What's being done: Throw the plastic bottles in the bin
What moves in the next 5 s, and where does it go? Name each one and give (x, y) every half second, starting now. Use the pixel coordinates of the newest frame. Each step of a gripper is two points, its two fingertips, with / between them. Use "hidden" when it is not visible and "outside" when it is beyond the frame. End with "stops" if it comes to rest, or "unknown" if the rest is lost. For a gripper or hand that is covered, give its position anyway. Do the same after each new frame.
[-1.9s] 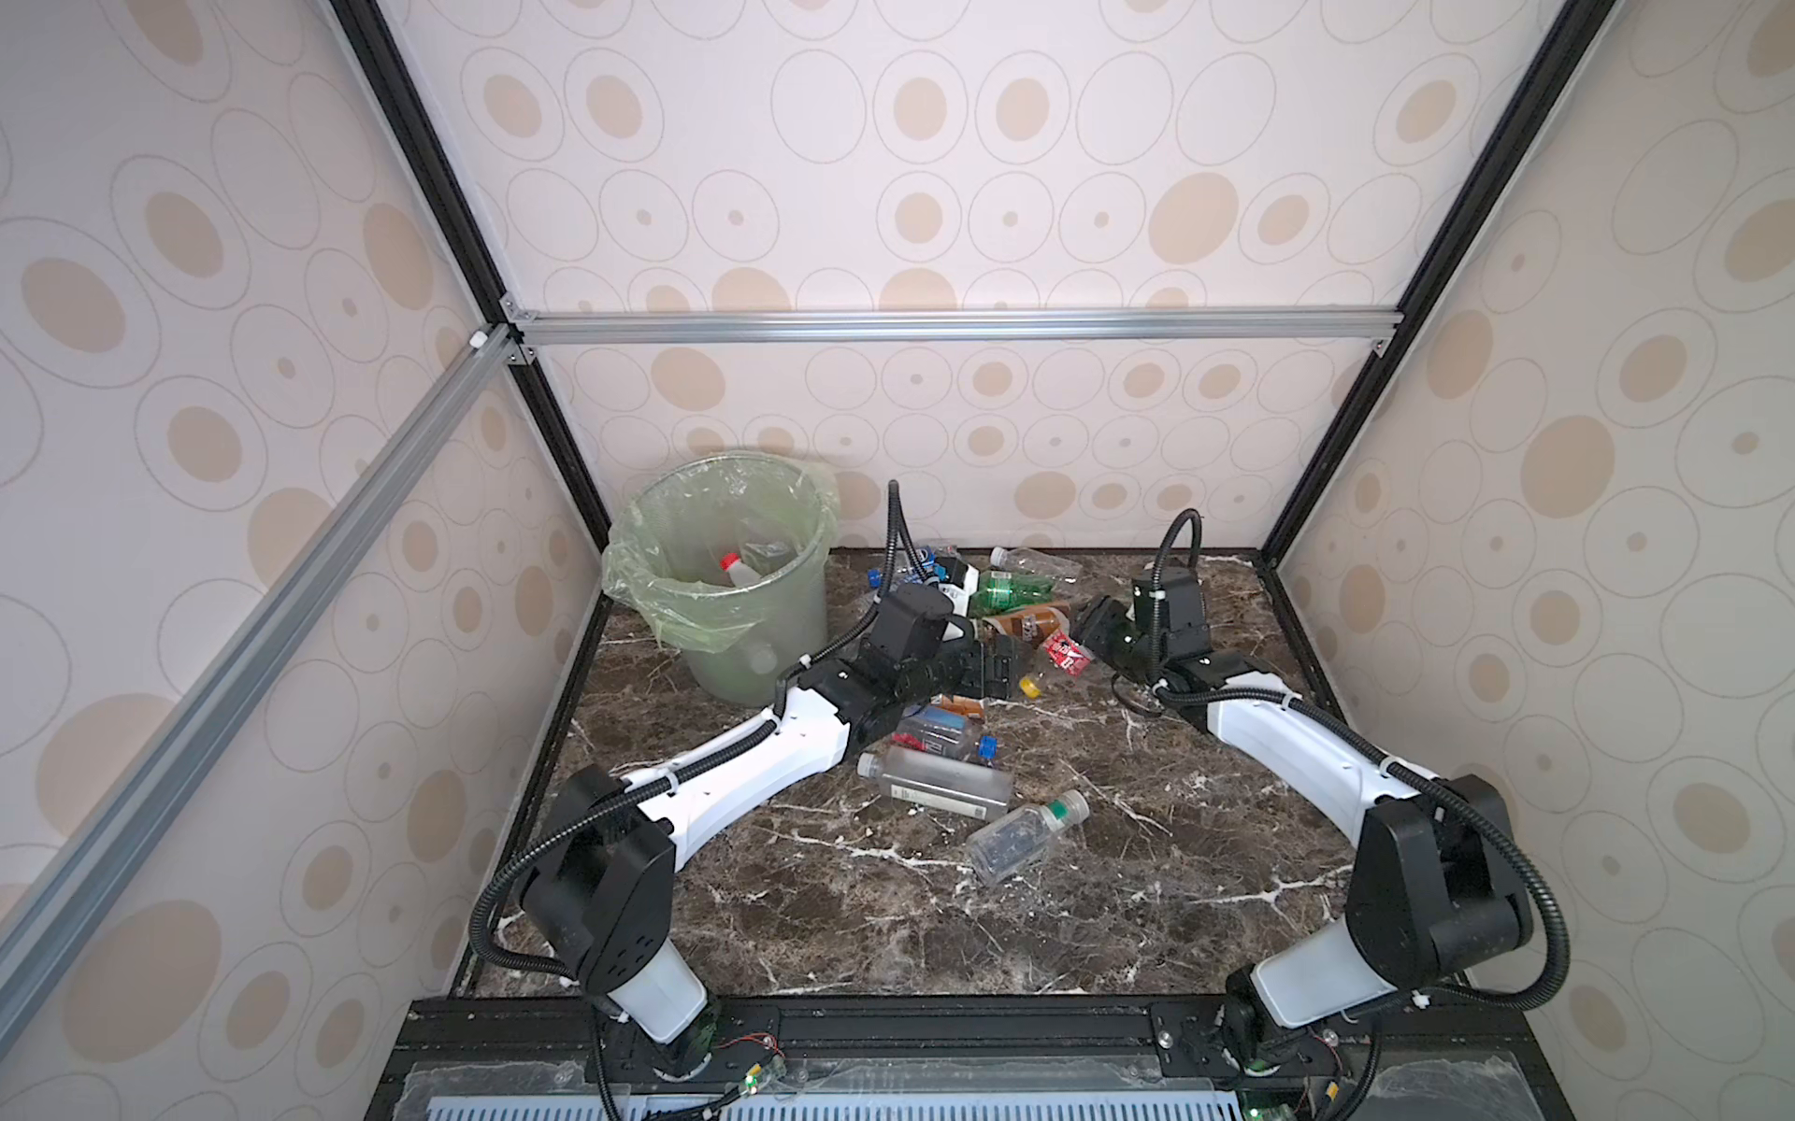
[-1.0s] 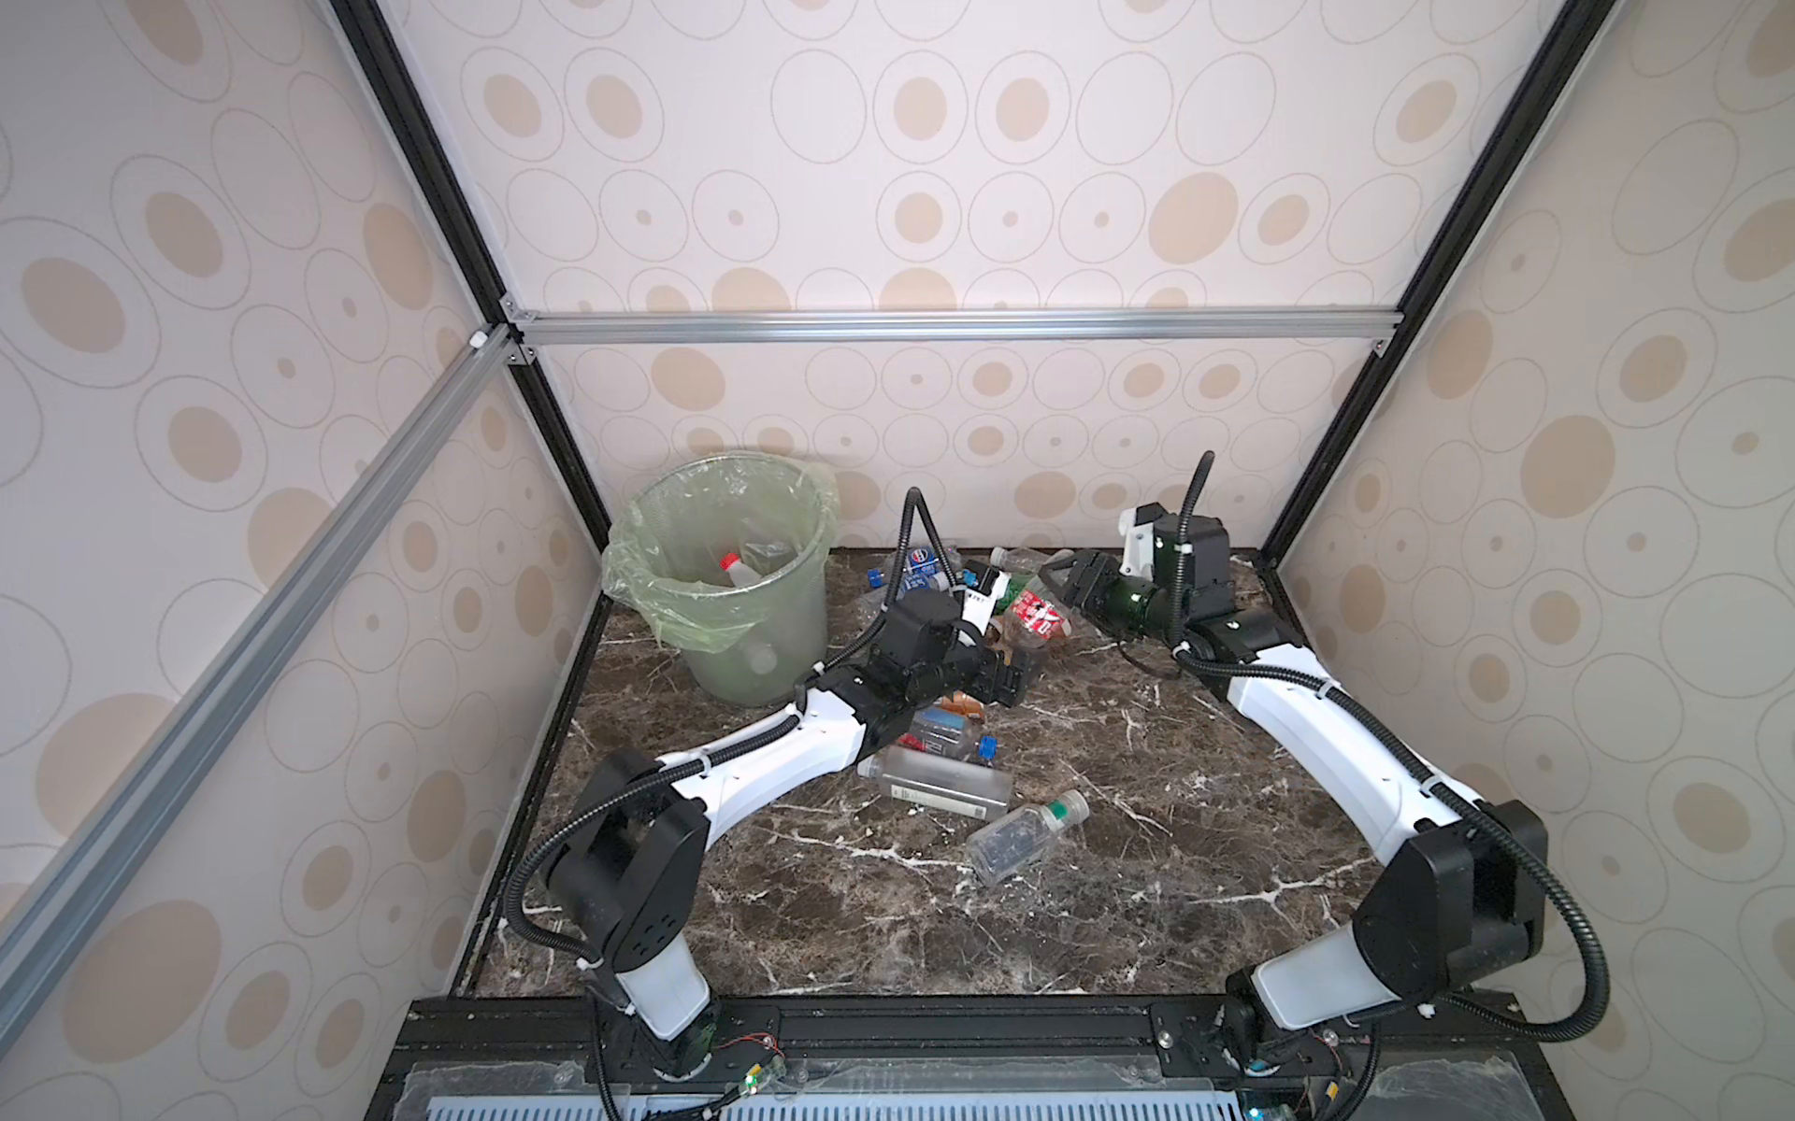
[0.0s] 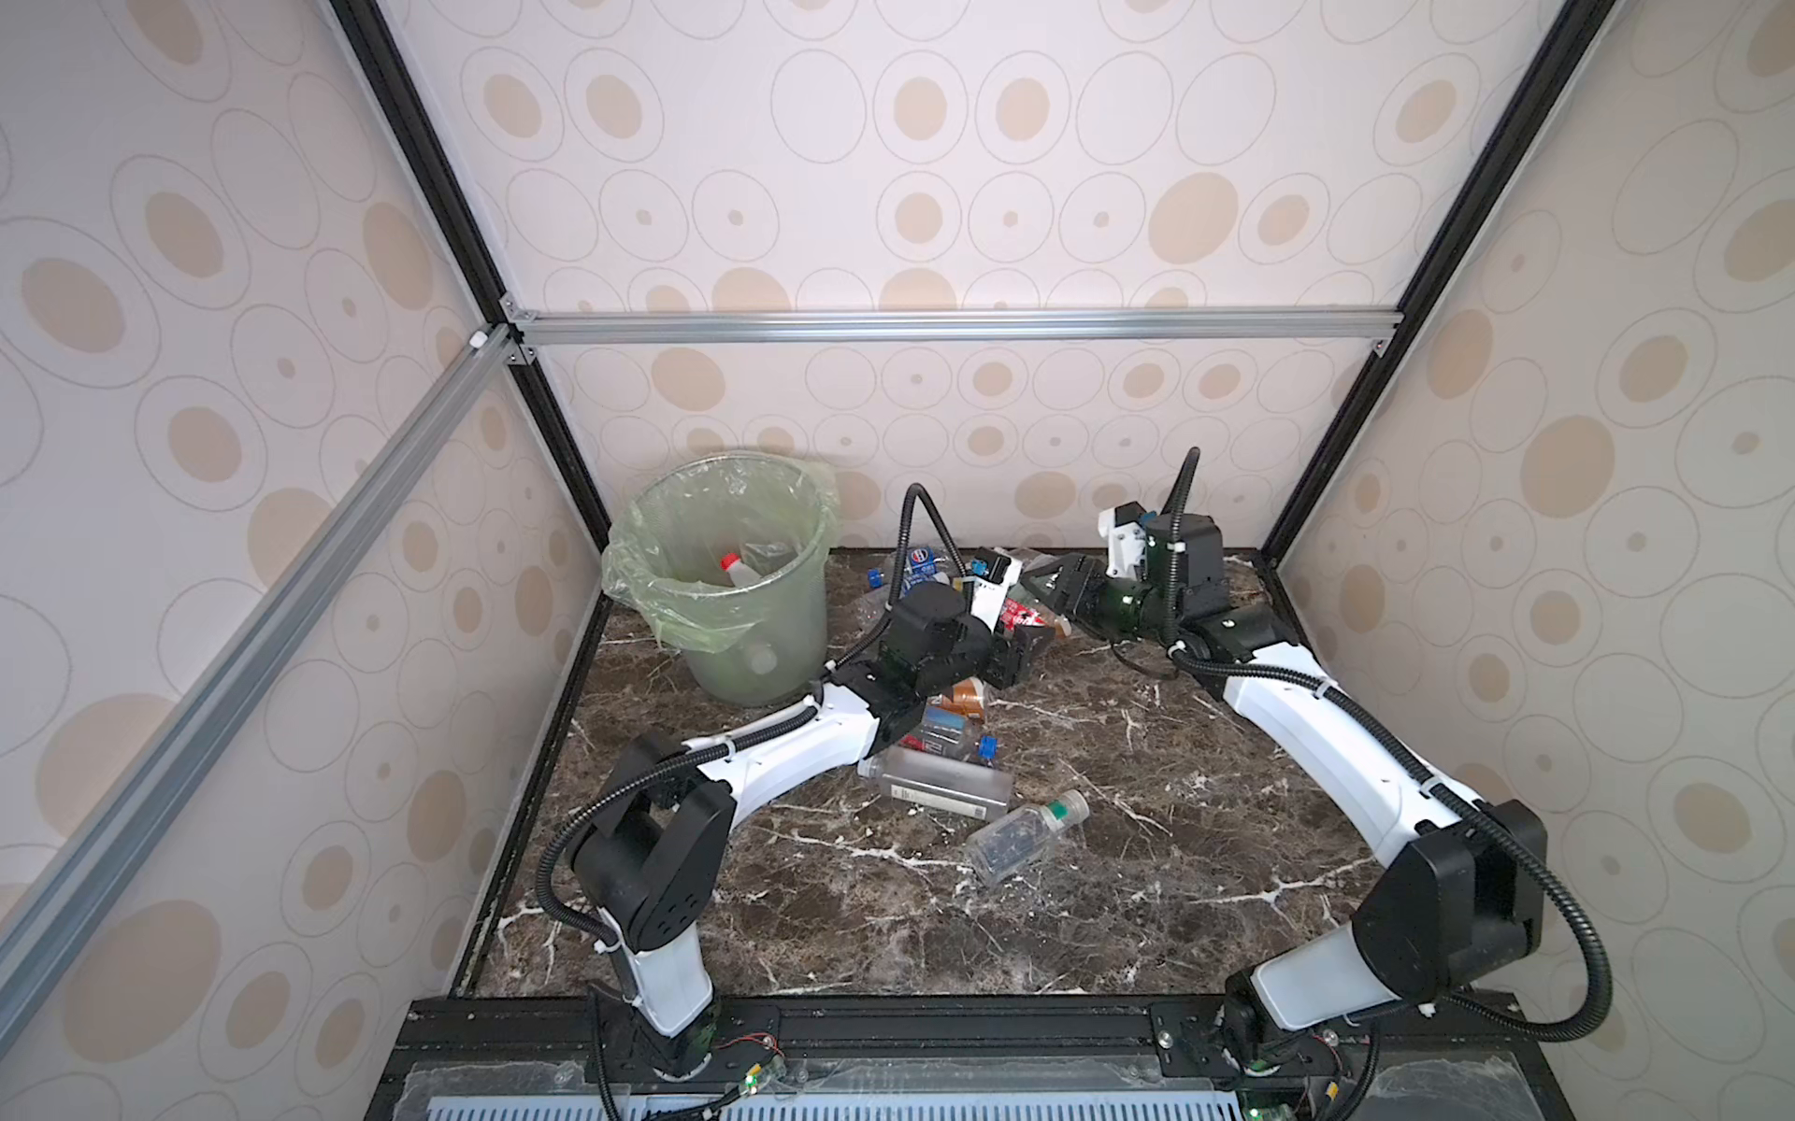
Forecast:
clear bottle with red label: (1029, 603) (1016, 594) (1004, 586) (913, 517) (783, 401) (736, 458) hidden hidden hidden hidden hidden
robot's left gripper: (1018, 613)/(1054, 634) (1017, 614)/(1053, 635) (996, 607)/(1033, 627) (903, 516)/(948, 532) (752, 391)/(809, 398) (670, 366)/(731, 365) (693, 407)/(781, 407) (811, 439)/(893, 450) (907, 542)/(976, 547) (916, 587)/(979, 587) (922, 596)/(984, 596)
robot's right gripper: (1024, 579)/(1050, 597) (1019, 576)/(1056, 601) (1055, 556)/(1101, 587) (1020, 566)/(1072, 584) (955, 578)/(1013, 573) (947, 584)/(1006, 580) (946, 583)/(1004, 581) (996, 578)/(1058, 585) (1033, 601)/(1093, 612) (1011, 588)/(1067, 593) (1007, 601)/(1062, 603)

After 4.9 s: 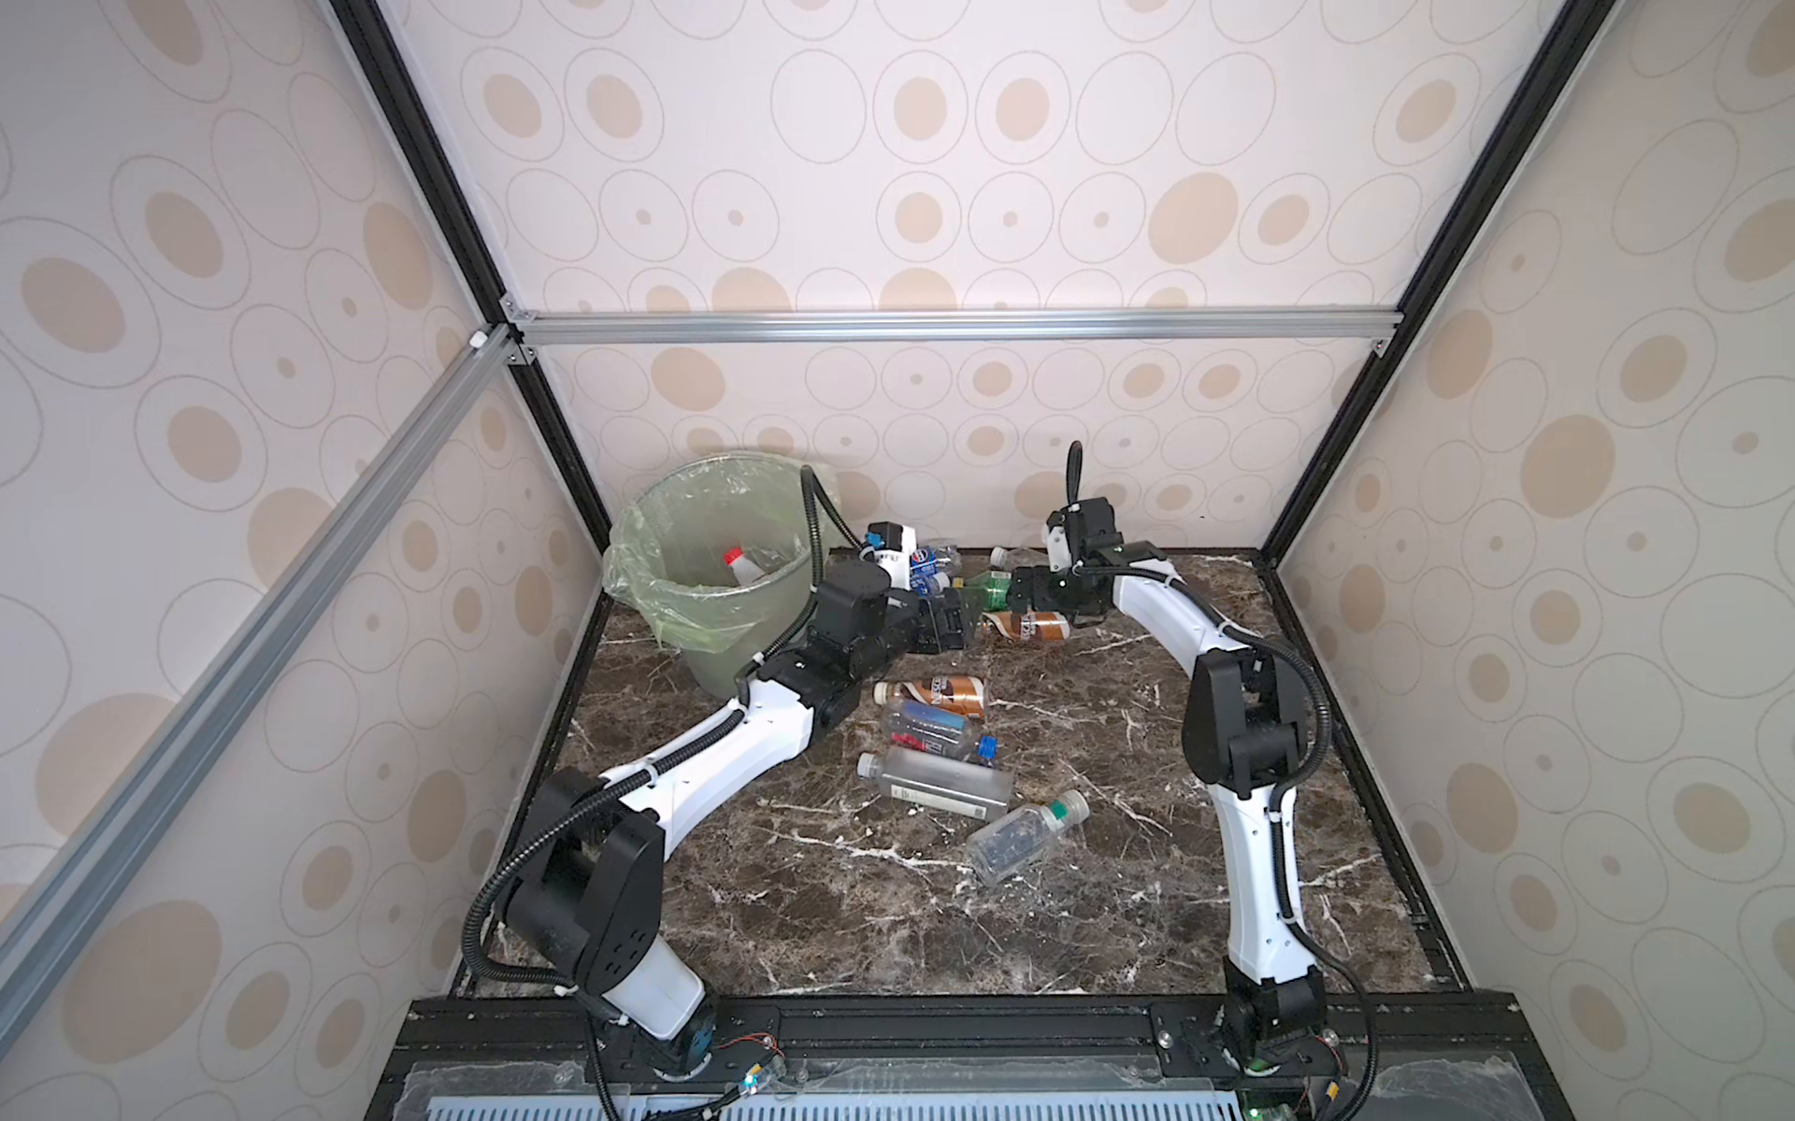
brown coffee bottle: (1027, 625) (1024, 633) (1021, 633) (1019, 633) (1014, 633) (1011, 632) (1008, 631) (1008, 624) (1009, 611) (1020, 596) (1038, 580)
robot's left gripper: (922, 596)/(984, 595) (922, 598)/(984, 597) (923, 599)/(985, 598) (924, 600)/(986, 599) (925, 601)/(987, 600) (925, 601)/(987, 599) (923, 608)/(985, 606) (923, 610)/(984, 606) (919, 610)/(980, 605) (955, 545)/(1009, 528) (985, 545)/(1024, 522)
robot's right gripper: (1007, 600)/(1062, 602) (1007, 626)/(1061, 628) (1008, 634)/(1063, 632) (1008, 640)/(1059, 635) (995, 649)/(1043, 641) (994, 658)/(1042, 649) (996, 667)/(1037, 658) (1004, 681)/(1037, 675) (1002, 669)/(1035, 663) (1024, 633)/(1059, 626) (1025, 633)/(1060, 625)

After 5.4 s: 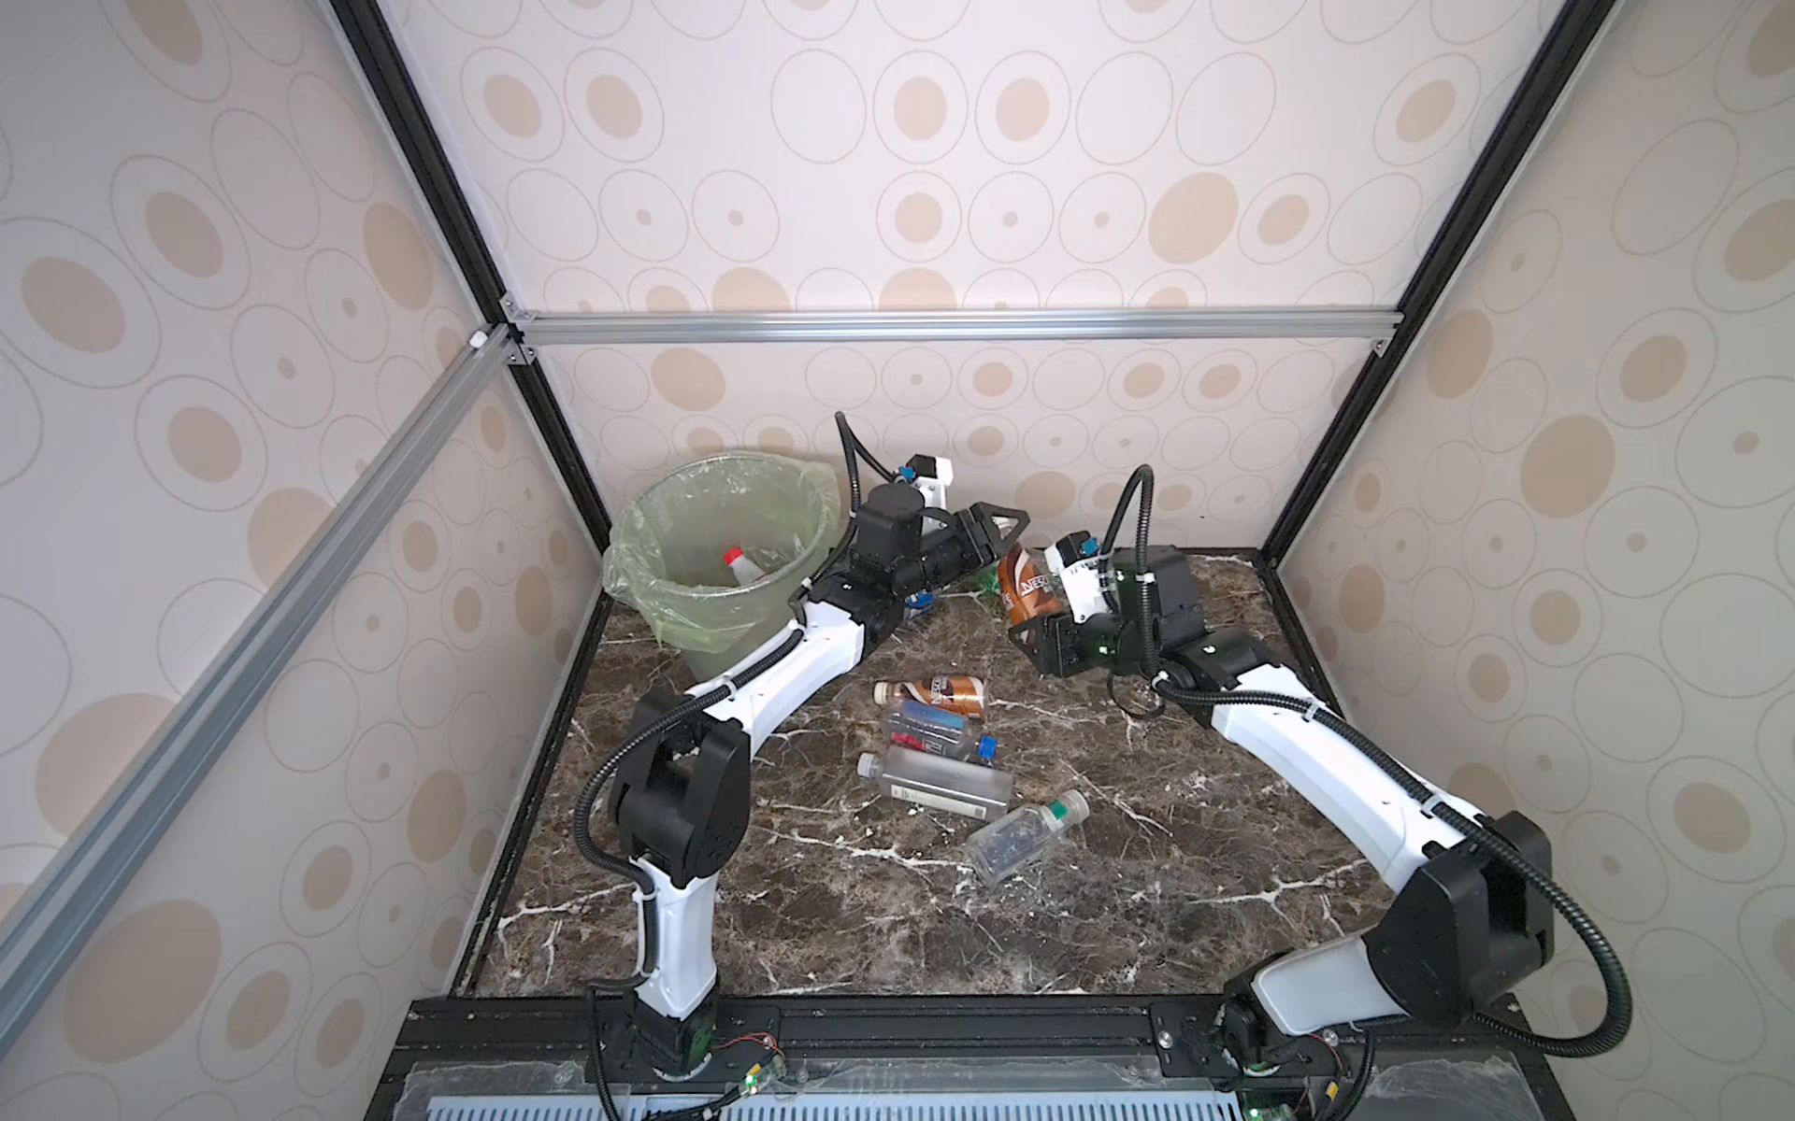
brown coffee bottle: (1024, 583) (1023, 581) (995, 550) (895, 488) (760, 418) (760, 499) hidden hidden hidden hidden hidden
robot's left gripper: (998, 533)/(1024, 517) (1003, 528)/(1019, 519) (981, 485)/(1002, 477) (865, 407)/(894, 405) (698, 297)/(741, 294) (705, 394)/(768, 388) (700, 389)/(787, 374) (844, 459)/(919, 458) (910, 527)/(974, 548) (893, 564)/(948, 593) (884, 583)/(932, 611)
robot's right gripper: (1012, 634)/(1046, 623) (1004, 634)/(1045, 621) (1003, 629)/(1063, 610) (982, 608)/(1046, 580) (911, 591)/(972, 550) (912, 601)/(973, 562) (915, 608)/(977, 571) (996, 608)/(1063, 591) (1047, 625)/(1115, 621) (1036, 644)/(1100, 643) (1029, 657)/(1090, 657)

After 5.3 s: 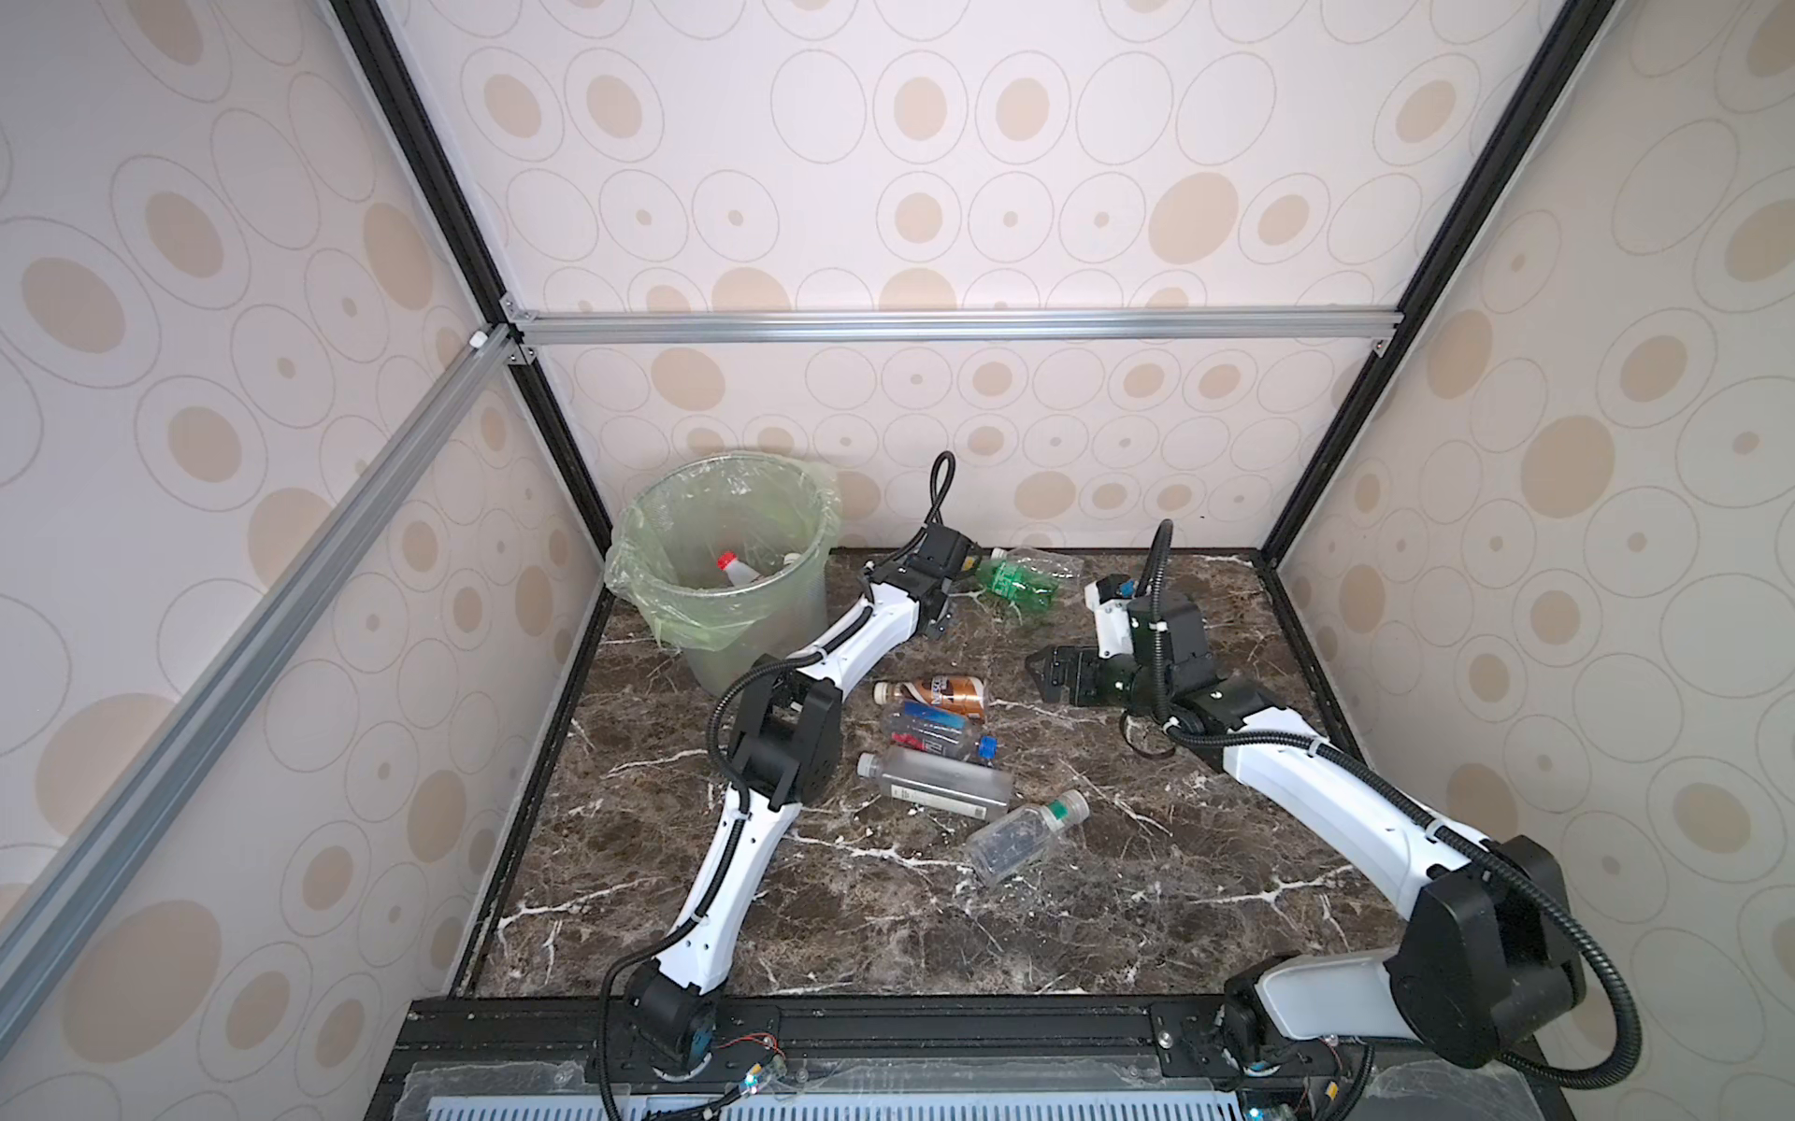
blue-label bottle with white cap: hidden (914, 603) (914, 603) (914, 603) (914, 603) (914, 603) hidden (920, 611) (920, 611) (930, 603) (947, 529)
robot's left gripper: (875, 583)/(924, 611) (869, 581)/(917, 608) (870, 586)/(916, 610) (873, 589)/(917, 612) (874, 591)/(916, 613) (874, 591)/(915, 613) (876, 593)/(914, 612) (878, 616)/(913, 635) (887, 623)/(918, 640) (898, 627)/(930, 644) (907, 544)/(944, 559)

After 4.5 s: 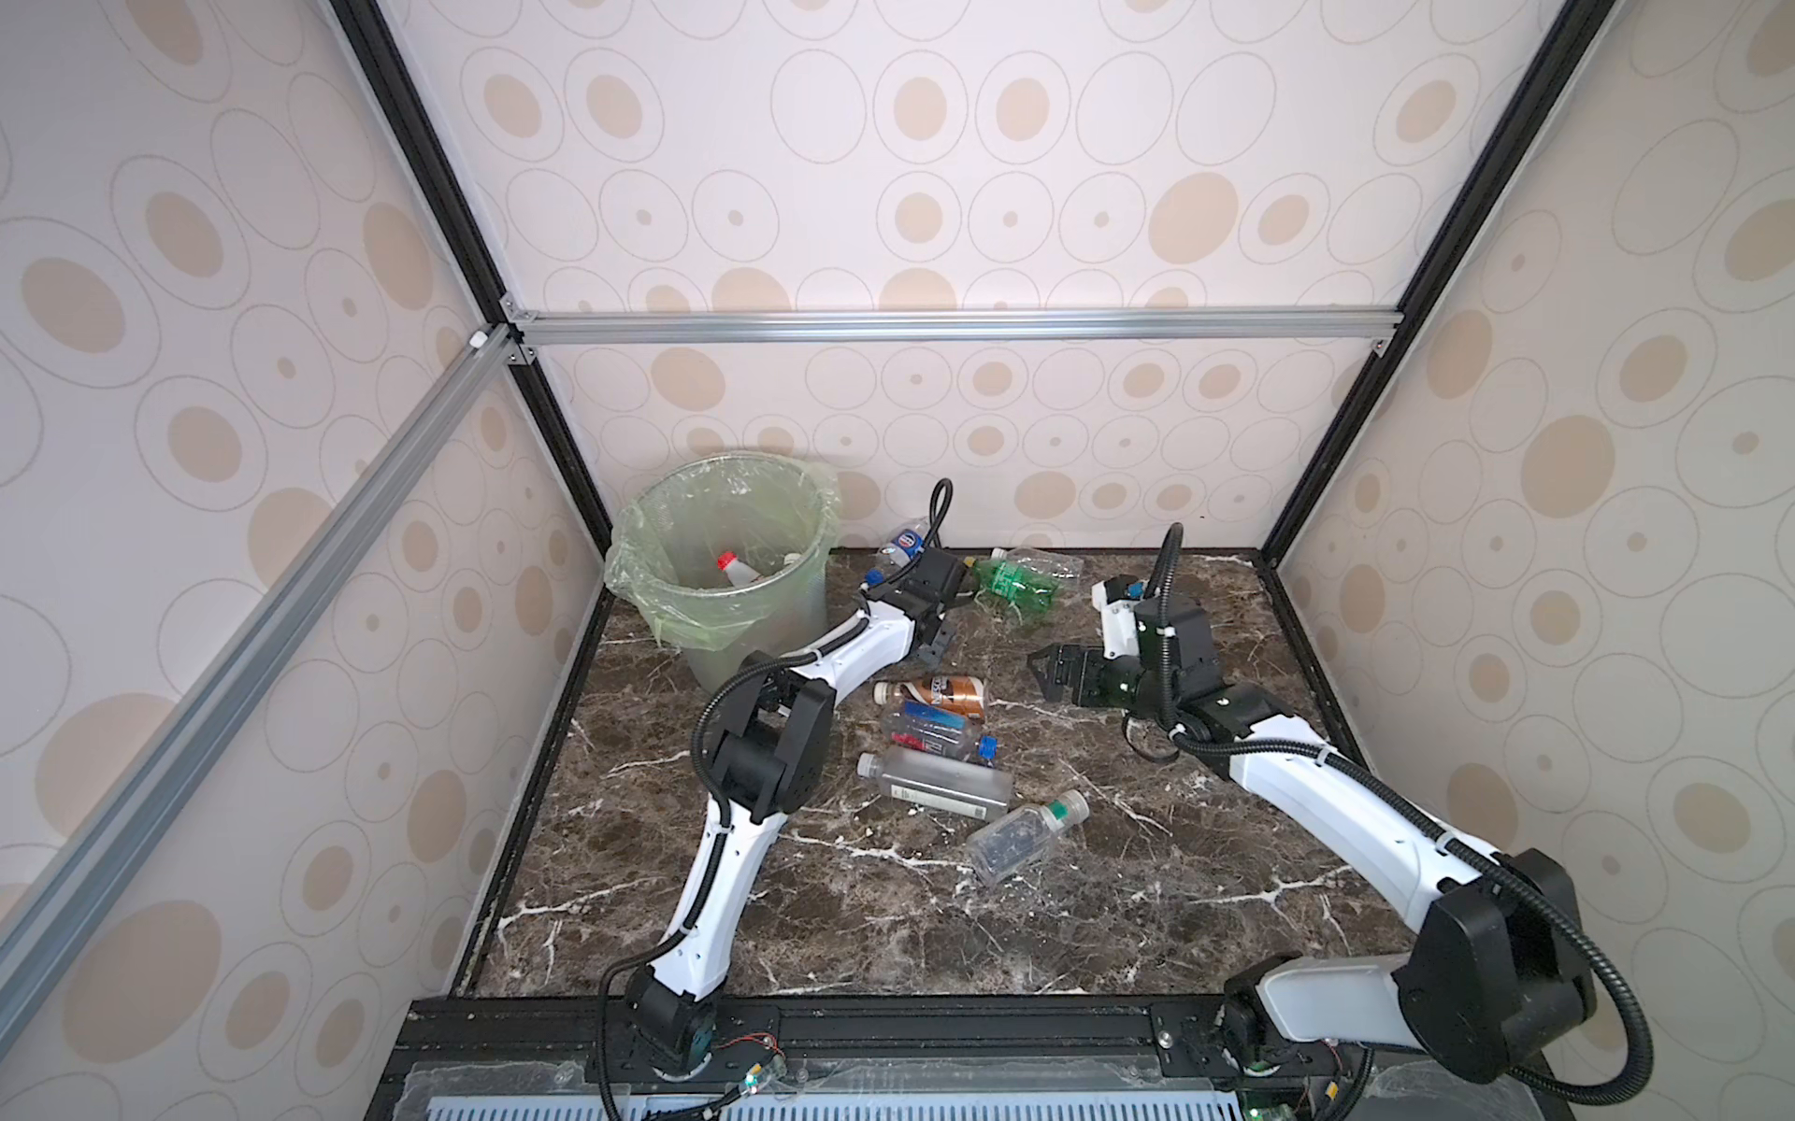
blue-label bottle with white cap: (931, 603) (948, 524) (891, 398) (821, 413) (749, 449) (754, 563) hidden hidden hidden hidden hidden
robot's left gripper: (900, 624)/(931, 641) (908, 538)/(945, 554) (863, 440)/(911, 454) (753, 367)/(813, 376) (698, 433)/(755, 431) (711, 418)/(796, 414) (819, 432)/(899, 443) (888, 459)/(961, 477) (905, 528)/(966, 546) (886, 547)/(941, 566) (864, 548)/(918, 563)
robot's right gripper: (1032, 659)/(1093, 662) (1037, 628)/(1098, 631) (1012, 581)/(1069, 585) (953, 540)/(1011, 528) (947, 553)/(1005, 542) (947, 569)/(1005, 558) (980, 575)/(1039, 567) (1027, 592)/(1088, 599) (1049, 614)/(1108, 626) (1064, 618)/(1124, 631) (1060, 624)/(1120, 637)

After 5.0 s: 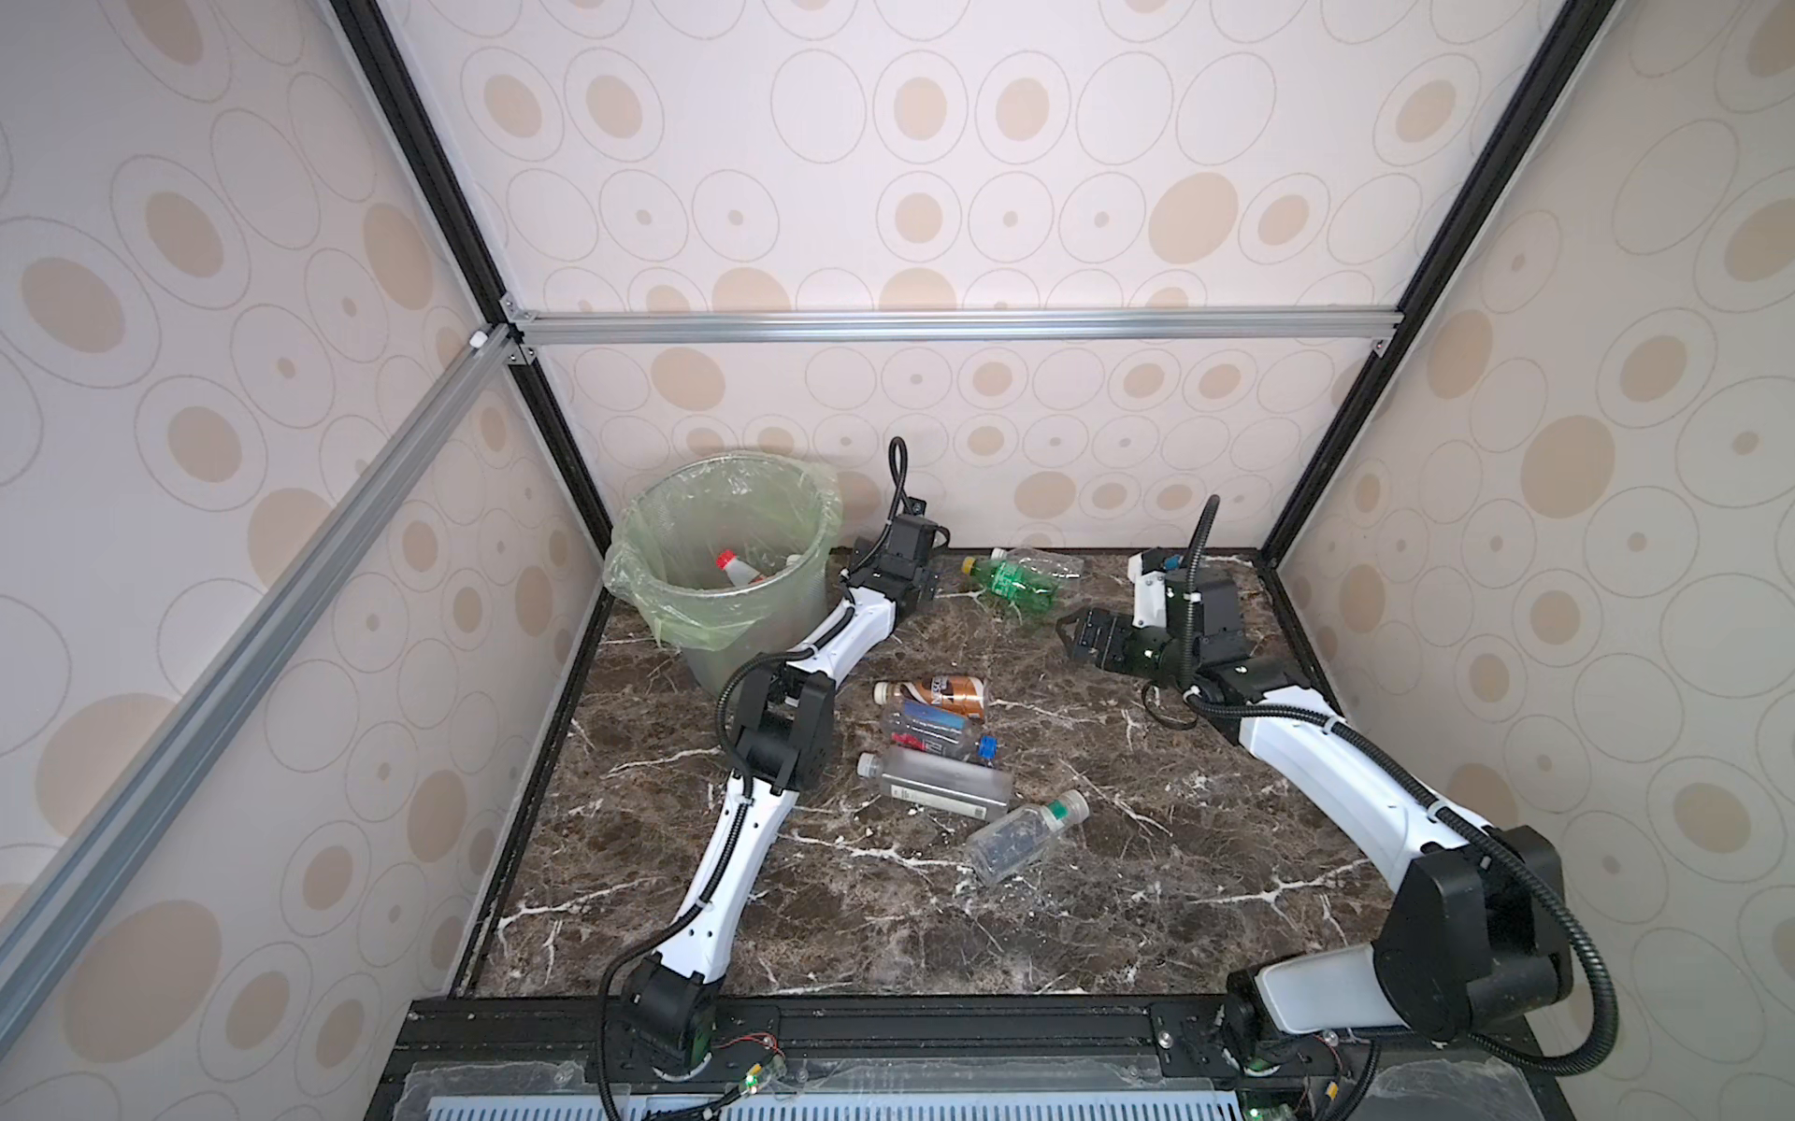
robot's left gripper: (864, 550)/(918, 565) (863, 561)/(917, 574) (856, 571)/(909, 579) (859, 572)/(910, 579) (858, 572)/(907, 578) (867, 576)/(912, 583) (871, 580)/(908, 585) (876, 581)/(902, 585) (882, 582)/(900, 585) (889, 592)/(906, 596) (905, 569)/(924, 574)

